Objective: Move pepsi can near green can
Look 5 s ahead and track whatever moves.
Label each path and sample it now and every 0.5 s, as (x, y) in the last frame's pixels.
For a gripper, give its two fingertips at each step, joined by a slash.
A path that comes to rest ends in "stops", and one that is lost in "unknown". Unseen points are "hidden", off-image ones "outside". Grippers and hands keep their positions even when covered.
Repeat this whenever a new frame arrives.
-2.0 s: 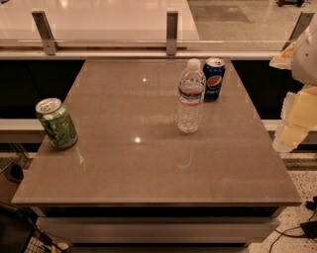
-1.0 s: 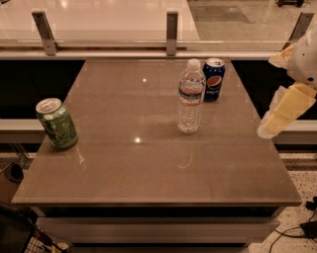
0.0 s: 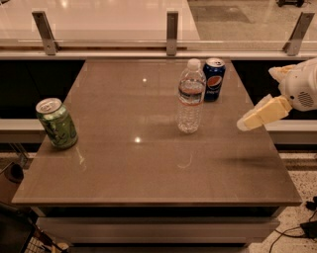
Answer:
robot gripper with yellow fingers: (240, 126)/(270, 71) (235, 117)/(269, 68) (230, 109)/(263, 64) (223, 101)/(255, 61) (217, 94)/(247, 57) (210, 95)/(238, 62) (204, 97)/(231, 67) (203, 90)/(229, 62) (200, 78)/(224, 52) stops

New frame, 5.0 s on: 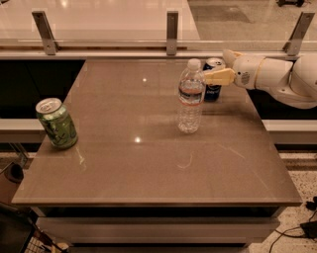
blue pepsi can: (213, 80) (213, 80) (212, 80) (211, 80) (210, 80) (215, 70) (222, 58) (223, 45) (225, 33) (220, 24) (210, 16)
robot gripper with yellow fingers: (201, 78)/(224, 53) (200, 75)/(217, 57) (200, 74)/(210, 61) (200, 74)/(209, 61) (199, 74)/(208, 62) (203, 63)/(214, 52) (210, 49)/(221, 39) (211, 36)/(222, 25) (212, 22)/(224, 11) (206, 10)/(219, 3) (194, 2)/(209, 0)

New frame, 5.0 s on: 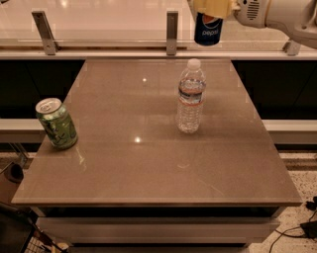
blue pepsi can: (210, 16) (196, 14) (182, 17) (172, 25) (160, 32) (151, 38) (146, 44) (137, 57) (127, 70) (121, 88) (118, 106)
robot gripper with yellow fingers: (194, 2)/(209, 0) (179, 0)/(194, 0) (164, 3)/(180, 0) (153, 10)/(169, 0) (140, 18)/(158, 4) (129, 26)/(149, 10) (124, 32)/(144, 15) (114, 46)/(134, 29) (102, 61)/(125, 41) (96, 80)/(119, 60) (94, 100)/(117, 81)

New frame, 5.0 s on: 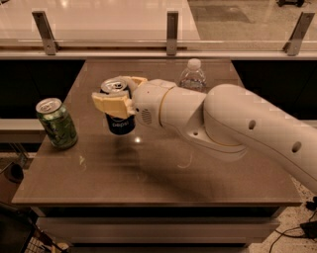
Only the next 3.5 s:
blue pepsi can: (118, 106) (108, 117) (96, 125) (89, 129) (87, 129) (86, 129) stops
robot gripper with yellow fingers: (94, 100)/(117, 81) (84, 111)/(107, 91) (70, 121)/(94, 99) (64, 126)/(87, 104) (63, 126)/(86, 105) (62, 126)/(85, 105) (61, 126)/(84, 105) (58, 128)/(86, 104)

